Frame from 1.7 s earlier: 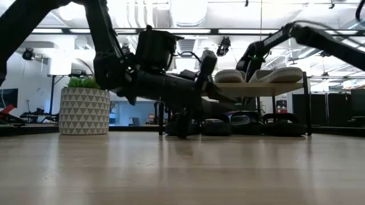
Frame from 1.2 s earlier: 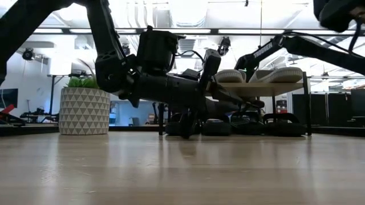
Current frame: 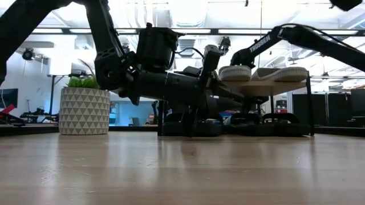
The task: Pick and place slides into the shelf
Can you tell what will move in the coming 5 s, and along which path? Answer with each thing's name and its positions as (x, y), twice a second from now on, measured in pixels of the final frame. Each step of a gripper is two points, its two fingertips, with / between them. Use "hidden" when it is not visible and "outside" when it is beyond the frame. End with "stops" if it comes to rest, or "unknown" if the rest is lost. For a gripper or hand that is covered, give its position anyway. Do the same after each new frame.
robot's left gripper: (240, 103)/(242, 98) (239, 102)/(241, 97) (185, 96)/(189, 94) (185, 118)/(189, 116) (202, 123)/(205, 122) (198, 121)/(201, 120) (209, 114)/(212, 112) (211, 119)/(215, 119) (209, 123)/(212, 125) (207, 127)/(209, 128) (224, 128)/(227, 130)
robot's right gripper: (243, 114)/(245, 114) (238, 111)/(239, 111) (226, 73)/(228, 73) (231, 43)/(232, 44) (240, 28)/(241, 29) (239, 31)/(240, 31) (239, 29)/(241, 29) (259, 10)/(261, 11) (329, 15)/(333, 17) (357, 39)/(361, 40) (353, 38)/(357, 38)

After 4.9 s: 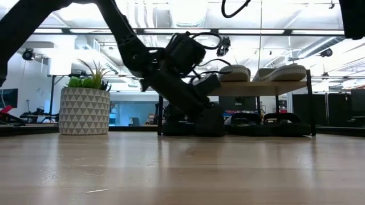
robot's left gripper: (221, 129)/(223, 131) (225, 97)/(228, 97) (232, 86)/(237, 83) (251, 105)/(256, 103) (239, 106)/(244, 104) (240, 105)/(245, 102) stops
robot's right gripper: (354, 38)/(358, 38) (312, 20)/(315, 22) (247, 36)/(249, 37) (216, 74)/(218, 75) (218, 102)/(219, 103) (223, 105)/(224, 106) (224, 112)/(226, 113) (229, 118)/(230, 119) (222, 119)/(223, 120) (232, 119)/(233, 120) (221, 116)/(223, 116)

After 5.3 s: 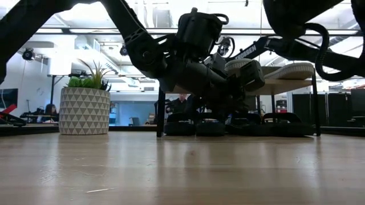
robot's left gripper: (241, 105)/(246, 103) (241, 105)/(246, 102) (249, 105)/(253, 103) (258, 99)/(263, 99) (230, 111)/(235, 111) (238, 112)/(243, 112) (253, 87)/(258, 88) (207, 78)/(211, 80) (157, 81)/(159, 81) (141, 98)/(143, 99) (128, 121)/(130, 119)
robot's right gripper: (219, 121)/(221, 121) (229, 124)/(231, 124) (224, 109)/(225, 110) (223, 55)/(224, 55) outside (265, 1)/(266, 1) outside (308, 4)/(310, 5) (298, 71)/(301, 71) (244, 98)/(246, 97) (226, 119)/(228, 118)

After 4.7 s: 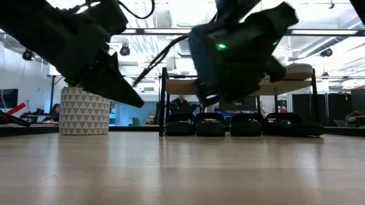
black slide: (247, 125) (247, 125) (248, 125) (252, 125) (255, 125) stops
robot's left gripper: (140, 102)/(142, 102) (120, 128)/(125, 125) (128, 127)/(133, 124) (132, 123)/(137, 118) (141, 112)/(146, 109) outside outside outside outside (93, 22)/(90, 16) (91, 31)/(87, 26)
robot's right gripper: (227, 100)/(230, 99) (226, 125)/(228, 123) (232, 131)/(234, 129) (255, 133)/(258, 131) (246, 117)/(249, 117) outside outside outside outside (310, 18)/(307, 21) (306, 38)/(303, 40)

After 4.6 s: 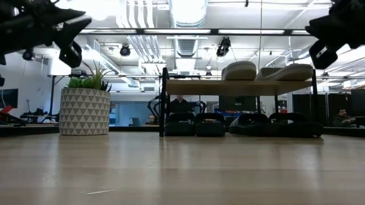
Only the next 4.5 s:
robot's left gripper: (93, 26)/(90, 21) (91, 32)/(88, 27) (93, 38)/(90, 32) (94, 41)/(91, 36) stops
robot's right gripper: (309, 26)/(306, 30) (304, 40)/(302, 42) (302, 44)/(299, 47) stops

